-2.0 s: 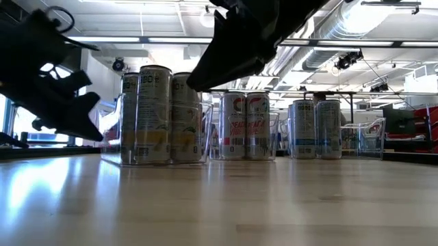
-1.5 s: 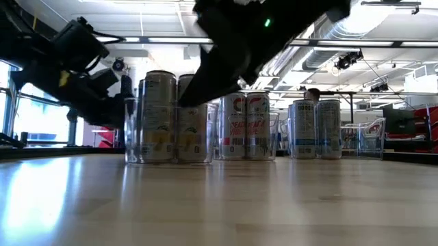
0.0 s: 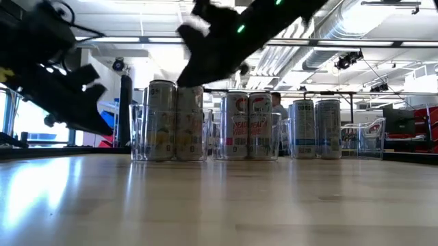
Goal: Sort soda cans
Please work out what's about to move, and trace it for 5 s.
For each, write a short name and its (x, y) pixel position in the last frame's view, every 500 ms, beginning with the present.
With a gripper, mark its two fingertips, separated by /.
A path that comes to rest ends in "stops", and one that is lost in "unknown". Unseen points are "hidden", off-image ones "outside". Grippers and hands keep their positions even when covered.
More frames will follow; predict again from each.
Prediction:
clear plastic bin of yellow-labelled cans: (171, 134) (173, 134) (179, 134) (186, 134) (192, 134) (194, 135) (189, 135) (183, 135) (183, 135) (182, 135) (174, 135)
clear plastic bin of pink-labelled cans: (246, 136) (248, 136) (254, 136) (259, 136) (265, 136) (269, 136) (269, 136) (269, 136) (269, 136) (265, 136) (249, 136)
robot's left gripper: (112, 133)/(112, 133) (126, 147)/(126, 147) (145, 144)/(145, 144) (154, 136)/(154, 136) (142, 104)/(142, 104) (131, 121)/(131, 121) (108, 132)/(108, 132) (95, 131)/(95, 131) (99, 125)/(99, 125) (103, 121)/(103, 121) (105, 119)/(105, 119)
robot's right gripper: (179, 83)/(186, 84) (219, 37)/(224, 42) (226, 29)/(231, 36) (226, 55)/(232, 61) (191, 139)/(201, 139) (182, 137)/(191, 138) (168, 137)/(177, 137) (295, 118)/(297, 117) (334, 138)/(334, 138) (299, 137)/(299, 137) (275, 146)/(275, 146)

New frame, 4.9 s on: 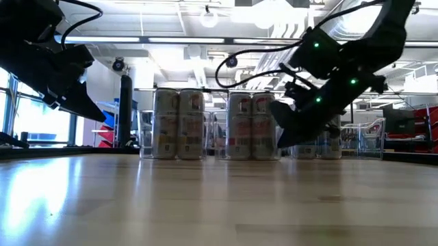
robot's left gripper: (105, 119)/(105, 119) (105, 119)/(105, 119) (112, 104)/(112, 104) (115, 101)/(115, 101) (116, 96)/(116, 96) (120, 90)/(122, 90) (120, 89)/(122, 90) (122, 85)/(124, 85) (123, 83)/(126, 84) (129, 87)/(131, 86) (131, 87)/(132, 87)
robot's right gripper: (278, 147)/(278, 147) (292, 130)/(292, 130) (332, 113)/(333, 113) (322, 113)/(333, 118) (296, 101)/(299, 98) (292, 123)/(296, 117) (287, 133)/(290, 129) (286, 132)/(288, 131) (287, 131)/(288, 131) (285, 131)/(288, 130) (283, 130)/(288, 129)

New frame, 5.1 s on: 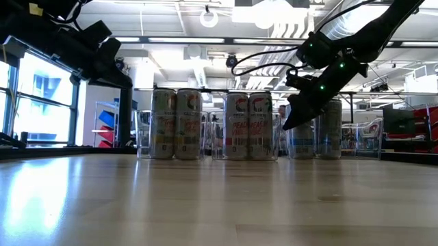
robot's right gripper: (283, 130)/(288, 129) (280, 129)/(283, 129) (278, 128)/(279, 129) (285, 135)/(286, 135) (293, 119)/(293, 121) (305, 108)/(304, 112) (312, 96)/(311, 102) (299, 104)/(299, 106) (291, 111)/(294, 108) (290, 121)/(293, 119) (287, 120)/(287, 120)

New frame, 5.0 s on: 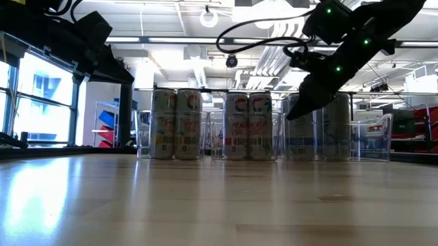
clear plastic bin of blue-labelled cans: (333, 138) (338, 137) (345, 137) (350, 137) (350, 137) (350, 137) (350, 137) (350, 137) (344, 137) (367, 135) (370, 135)
robot's left gripper: (133, 81)/(134, 80) (132, 82)/(134, 81) (132, 82)/(134, 81) (133, 82)/(134, 81) (134, 81)/(135, 79) (159, 67)/(159, 66) (168, 35)/(168, 35) (159, 32)/(159, 32) (158, 31)/(158, 31) (159, 28)/(159, 28) (178, 43)/(178, 43)
robot's right gripper: (287, 120)/(287, 120) (294, 121)/(294, 121) (314, 117)/(314, 117) (342, 88)/(334, 90) (325, 76)/(319, 79) (353, 103)/(349, 98) (326, 109)/(323, 103) (329, 114)/(329, 113) (357, 110)/(357, 110) (423, 107)/(415, 106) outside/(433, 39)

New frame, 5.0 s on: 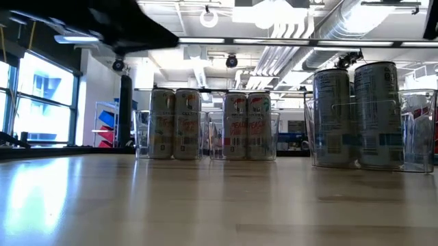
clear plastic bin of blue-labelled cans: (370, 135) (370, 135) (370, 135) (363, 135) (356, 135) (358, 135) (357, 135) (344, 136) (342, 136) (344, 136) (339, 136)
robot's left gripper: (178, 43)/(178, 43) (260, 115)/(260, 115) (290, 151)/(290, 151) (307, 152)/(307, 152) (296, 156)/(296, 156) (297, 143)/(297, 143) (308, 137)/(308, 137) (310, 135)/(310, 135) (281, 151)/(281, 151) (294, 140)/(294, 140) (298, 139)/(298, 139)
robot's right gripper: outside/(433, 39) outside outside (427, 150)/(427, 150) (418, 149)/(418, 148) (421, 149)/(421, 149) (417, 149)/(417, 149) (404, 148)/(404, 148) (415, 150)/(415, 149) (407, 149)/(407, 149) (399, 150)/(399, 150)

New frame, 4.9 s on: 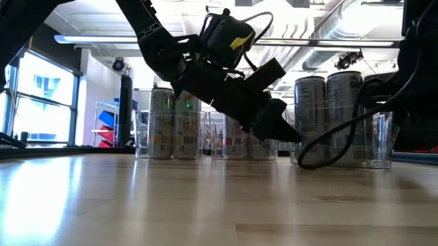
clear plastic bin of yellow-labelled cans: (170, 135) (170, 135) (170, 135) (170, 135) (170, 135) (170, 135) (170, 135) (167, 135) (157, 135) (148, 135) (144, 135)
clear plastic bin of pink-labelled cans: (245, 136) (245, 136) (245, 136) (245, 136) (245, 136) (245, 136) (245, 136) (241, 136) (231, 136) (220, 136) (216, 136)
clear plastic bin of blue-labelled cans: (339, 136) (339, 136) (339, 136) (339, 136) (339, 136) (339, 136) (329, 136) (316, 137) (308, 136) (301, 136) (298, 136)
robot's left gripper: (299, 139)/(299, 139) (286, 148)/(286, 148) (286, 149)/(286, 149) (265, 93)/(265, 93) (226, 61)/(226, 61) (223, 64)/(223, 64) (224, 63)/(224, 63) (224, 62)/(224, 62) (223, 56)/(223, 56) (203, 56)/(203, 56) (142, 59)/(142, 59)
robot's right gripper: (396, 149)/(396, 149) (417, 144)/(417, 144) (409, 121)/(409, 121) (391, 115)/(391, 115) (398, 111)/(398, 111) (419, 128)/(419, 128) (388, 149)/(388, 149) (369, 148)/(369, 148) (355, 142)/(355, 142) (343, 150)/(343, 150) (358, 150)/(358, 150)

